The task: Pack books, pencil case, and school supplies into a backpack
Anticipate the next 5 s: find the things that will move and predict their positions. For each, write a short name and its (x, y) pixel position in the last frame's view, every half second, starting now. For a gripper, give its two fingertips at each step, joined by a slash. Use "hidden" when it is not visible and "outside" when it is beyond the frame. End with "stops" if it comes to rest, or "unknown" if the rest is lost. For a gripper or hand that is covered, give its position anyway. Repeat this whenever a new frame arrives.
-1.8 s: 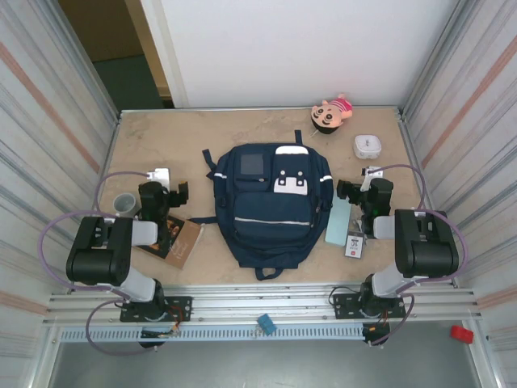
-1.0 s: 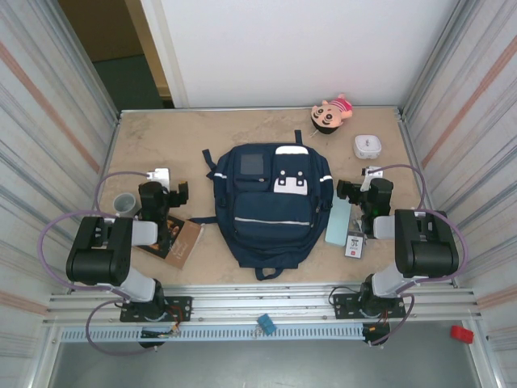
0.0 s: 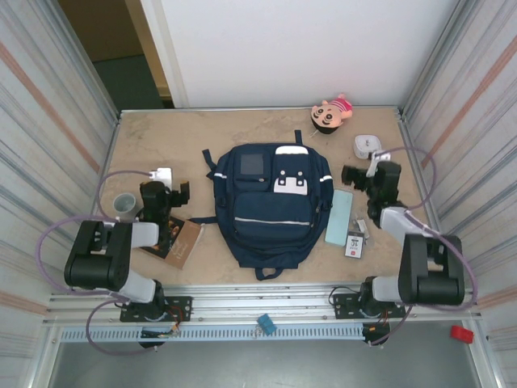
navy blue backpack: (272, 204) (272, 204) (272, 204) (258, 201) (247, 199) (247, 199) (246, 196) (243, 195) (237, 197) (238, 200) (232, 191)
robot's left gripper: (153, 180)/(181, 180) (185, 144)/(208, 144) (229, 196)/(243, 195) (211, 198)/(225, 194) (213, 175)/(230, 177) (275, 204)/(281, 227) (269, 200)/(274, 223) (263, 200)/(263, 201) (238, 188)/(239, 189) (239, 188)/(239, 189) (234, 174)/(234, 175)
robot's right gripper: (351, 165)/(379, 169) (355, 145)/(384, 152) (307, 203)/(327, 210) (278, 199)/(296, 203) (294, 174)/(315, 179) (307, 196)/(327, 200) (308, 196)/(329, 199) (310, 202)/(328, 205) (297, 206)/(312, 199) (292, 202)/(300, 196) (295, 195)/(295, 195)

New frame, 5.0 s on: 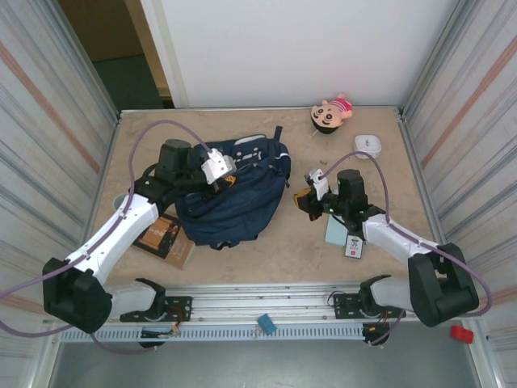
navy blue backpack: (232, 191) (234, 193) (235, 194) (233, 192) (237, 188) (240, 184) (245, 182) (253, 186) stops
robot's left gripper: (234, 174)/(234, 175) (237, 177)/(237, 179) (232, 176)/(232, 178) (229, 170)/(229, 171) (237, 167)/(238, 168) (255, 165)/(256, 166) (266, 163)/(266, 164) (271, 172)/(271, 173) (264, 159)/(271, 170) (252, 196)/(266, 200) (259, 220)/(272, 220)
robot's right gripper: (295, 195)/(295, 195) (292, 196)/(304, 186) (287, 188)/(290, 184) (289, 190)/(289, 190) (281, 199)/(281, 199) (272, 213)/(272, 213) (264, 210)/(276, 203) (276, 184)/(290, 192) (279, 181)/(279, 181) (274, 182)/(275, 183) (272, 181)/(273, 182)

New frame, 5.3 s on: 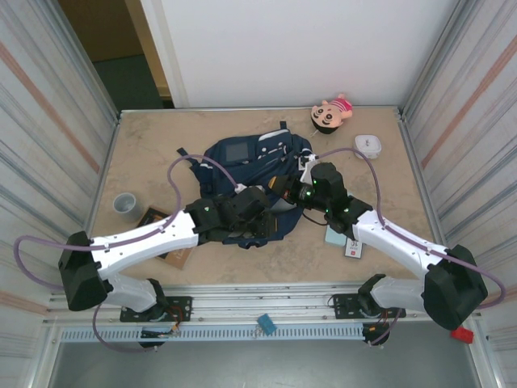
navy blue backpack: (254, 187) (256, 185) (257, 183) (261, 183) (268, 184) (275, 186) (274, 189) (272, 188) (270, 178) stops
robot's left gripper: (263, 223)/(274, 223) (266, 219)/(267, 219) (274, 218)/(275, 218) (247, 214)/(248, 214) (254, 215)/(255, 215) (230, 194)/(231, 194) (216, 191)/(217, 191) (198, 179)/(213, 176) (200, 181)/(214, 176) (180, 200)/(194, 190) (166, 222)/(181, 207)
robot's right gripper: (271, 181)/(272, 181) (273, 182)/(274, 182) (270, 177)/(276, 184) (293, 168)/(293, 169) (276, 180)/(280, 185) (294, 156)/(295, 157) (295, 150)/(295, 151) (289, 157)/(290, 158) (282, 182)/(295, 191) (296, 204)/(318, 214) (274, 190)/(295, 193)

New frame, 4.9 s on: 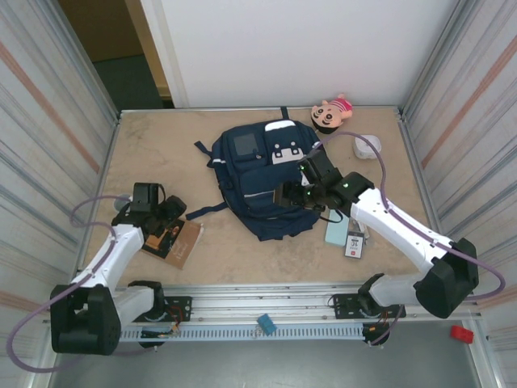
brown and black book: (171, 239) (188, 226) (194, 223) (193, 223) (193, 222) (193, 219) (192, 217) (192, 212) (192, 204) (204, 171) (237, 146)
robot's left gripper: (165, 220)/(180, 205) (189, 213)/(205, 201) (182, 198)/(197, 187) (169, 234)/(179, 221) (171, 240)/(182, 227) (178, 239)/(187, 227) (181, 227)/(189, 215) (187, 225)/(191, 219) (190, 218)/(191, 215) (205, 176)/(207, 173) (237, 153)/(239, 151)
robot's right gripper: (279, 195)/(301, 198) (261, 186)/(281, 188) (232, 188)/(249, 185) (213, 215)/(227, 209) (214, 219)/(219, 217) (216, 218)/(219, 217) (216, 218)/(219, 217) (217, 217)/(220, 216) (217, 211)/(226, 209) (251, 173)/(265, 176) (257, 169)/(265, 183)

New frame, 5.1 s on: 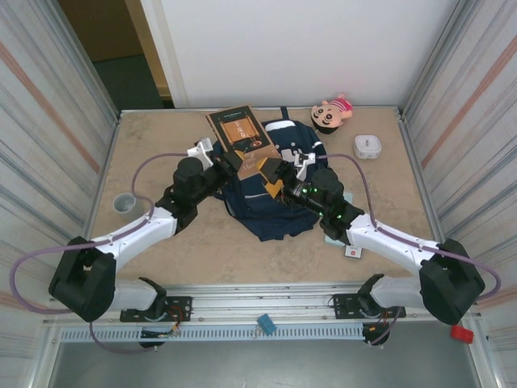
navy blue backpack: (271, 179) (271, 179) (271, 179) (271, 179) (271, 179) (271, 179) (271, 179) (264, 180) (246, 191) (236, 199) (235, 199)
brown and black book: (244, 141) (253, 139) (259, 141) (265, 142) (284, 146) (327, 160) (347, 170) (341, 174) (342, 166) (332, 174) (308, 198)
robot's left gripper: (241, 153)/(242, 151) (249, 152)/(250, 150) (256, 153)/(257, 151) (263, 155)/(264, 152) (259, 169)/(266, 162) (261, 173)/(277, 183) (288, 185)/(298, 205) (290, 192)/(290, 192) (270, 203)/(271, 203) (263, 176)/(264, 176) (256, 158)/(257, 159)
robot's right gripper: (259, 163)/(264, 178) (264, 158)/(265, 176) (273, 148)/(271, 161) (283, 151)/(283, 159) (305, 152)/(305, 154) (352, 163)/(353, 165) (360, 176)/(362, 178) (358, 178)/(359, 179) (353, 172)/(354, 174) (367, 172)/(369, 173) (334, 200)/(335, 202)

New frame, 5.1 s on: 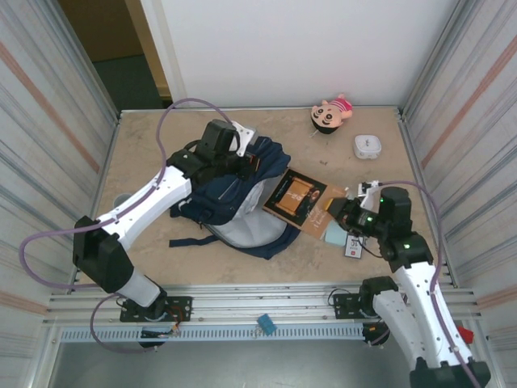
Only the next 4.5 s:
brown and black book: (304, 203) (276, 199) (256, 186) hidden (235, 183) hidden hidden hidden hidden hidden
robot's left gripper: (256, 158)/(257, 158) (253, 153)/(253, 153) (251, 148)/(252, 148) (252, 147)/(253, 147) (249, 145)/(250, 146) (246, 147)/(247, 147) (257, 173)/(258, 174) (273, 211)/(274, 212) (242, 169)/(259, 176) (209, 204)/(226, 203)
robot's right gripper: (325, 203)/(326, 205) (291, 197)/(292, 199) (274, 186)/(275, 188) (250, 178)/(251, 180) (249, 182)/(255, 191) (262, 182)/(272, 196) (303, 175)/(318, 184) (304, 191)/(324, 193) (286, 207)/(305, 187) (270, 253)/(267, 225)

